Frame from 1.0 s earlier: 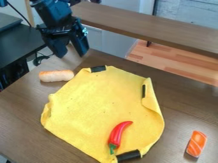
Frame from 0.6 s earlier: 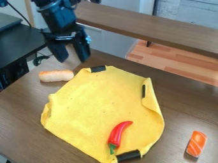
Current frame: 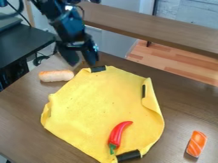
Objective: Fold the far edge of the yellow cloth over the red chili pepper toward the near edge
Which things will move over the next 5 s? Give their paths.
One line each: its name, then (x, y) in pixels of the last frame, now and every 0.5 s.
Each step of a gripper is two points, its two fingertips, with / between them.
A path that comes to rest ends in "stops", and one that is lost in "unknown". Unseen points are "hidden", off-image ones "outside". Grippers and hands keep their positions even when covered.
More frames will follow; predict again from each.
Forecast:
yellow cloth: (103, 111) (103, 111) (103, 111) (103, 111) (103, 111) (103, 110) (102, 107) (102, 107) (105, 118) (105, 121) (106, 123)
red chili pepper: (117, 135) (117, 135) (117, 135) (117, 135) (117, 135) (117, 134) (114, 130) stops
black robot gripper: (74, 66)/(93, 65) (83, 65)/(98, 66) (93, 62)/(107, 68) (95, 59)/(108, 66) (90, 61)/(100, 70) (90, 68)/(96, 77) (94, 71)/(97, 75) (92, 77)/(94, 79) (97, 103)/(99, 105) (99, 123)/(102, 127) (102, 144)/(104, 148)

